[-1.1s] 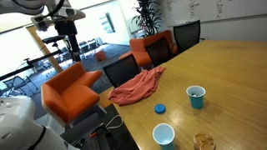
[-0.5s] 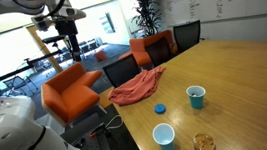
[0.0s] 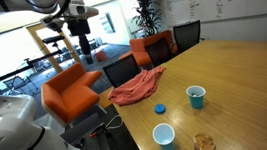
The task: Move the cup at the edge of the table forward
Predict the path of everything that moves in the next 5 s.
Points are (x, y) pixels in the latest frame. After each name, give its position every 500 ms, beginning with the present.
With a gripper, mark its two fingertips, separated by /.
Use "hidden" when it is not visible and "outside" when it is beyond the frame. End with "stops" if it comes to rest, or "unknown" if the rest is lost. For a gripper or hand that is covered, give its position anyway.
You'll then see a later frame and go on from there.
empty blue plastic cup: (164, 138) (164, 138) (164, 138) (164, 138) (164, 138) (164, 138) (164, 138) (164, 138) (164, 138) (167, 129) (168, 109)
gripper: (92, 63)/(90, 61) (120, 77)/(117, 71) (132, 92)/(129, 83) (140, 94)/(135, 85) (158, 107)/(151, 96) (161, 119)/(156, 105) (162, 128)/(158, 114) (165, 134)/(161, 119) (166, 131)/(164, 124) (166, 123)/(166, 122) (168, 102)/(168, 101)

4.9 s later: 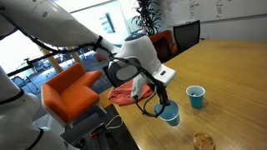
empty blue plastic cup: (168, 112) (166, 88) (181, 78) (218, 85) (233, 97) (242, 111) (247, 121) (246, 124) (246, 126) (243, 125) (243, 125)
gripper: (168, 105)/(168, 104) (164, 80)/(163, 80) (178, 71)/(178, 70) (213, 76)/(213, 75) (232, 85)/(231, 84) (238, 101)/(237, 100) (241, 112)/(240, 111) (240, 114)/(239, 113) (241, 119)/(236, 115) (243, 99)/(227, 89) (236, 76)/(216, 67)

